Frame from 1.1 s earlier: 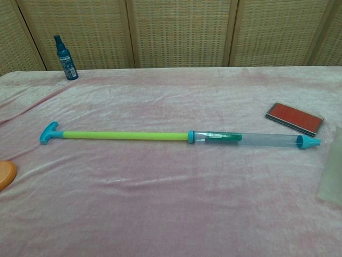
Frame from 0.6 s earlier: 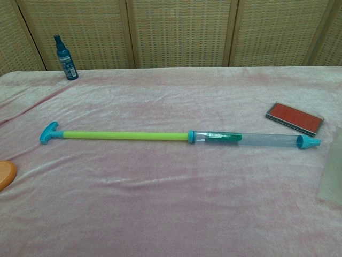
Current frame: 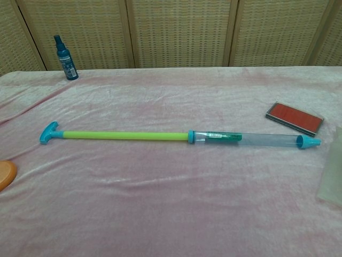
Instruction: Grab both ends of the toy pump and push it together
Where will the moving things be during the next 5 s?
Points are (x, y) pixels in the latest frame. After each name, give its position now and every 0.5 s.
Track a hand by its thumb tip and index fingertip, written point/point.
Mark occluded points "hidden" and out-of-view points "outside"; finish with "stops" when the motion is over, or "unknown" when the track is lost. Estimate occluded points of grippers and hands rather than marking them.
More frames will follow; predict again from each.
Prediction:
green and blue toy pump: (180, 137) (180, 137) (180, 137) (180, 137) (180, 137) (181, 139) (178, 137) (177, 124) (179, 107) (177, 99) (181, 103)
left robot hand: outside (35, 117)/(42, 106) (60, 128)/(67, 118) (70, 135)/(77, 126) (72, 140)/(79, 131) (70, 138)/(76, 130) (62, 121)/(69, 116) (53, 102)/(61, 97) (47, 86)/(55, 80) (40, 76)/(48, 70) (44, 80)/(52, 74)
right robot hand: outside outside outside outside outside outside outside outside outside (335, 145)/(326, 120) (329, 149)/(324, 128)

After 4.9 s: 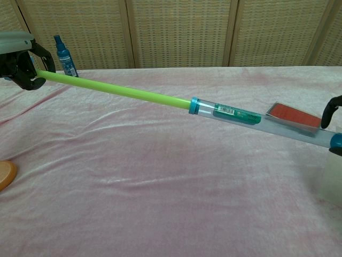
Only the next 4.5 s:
green and blue toy pump: (181, 103) (181, 102) (176, 104) (171, 108) (167, 114) (162, 118) (162, 121) (167, 139) stops
left robot hand: (44, 80)/(52, 74) (44, 80)/(52, 74) (51, 87)/(59, 80) (64, 97)/(72, 91) (78, 107)/(87, 101) (91, 113)/(99, 107) (94, 118)/(102, 112) (75, 138)/(97, 95) (40, 142)/(66, 85) outside
right robot hand: (330, 149)/(324, 127) (328, 147)/(326, 130) (313, 140)/(310, 124) (289, 139)/(286, 122) (268, 141)/(265, 124) (245, 143)/(243, 126) (243, 145)/(238, 128) (269, 157)/(247, 105) (327, 177)/(299, 105) outside

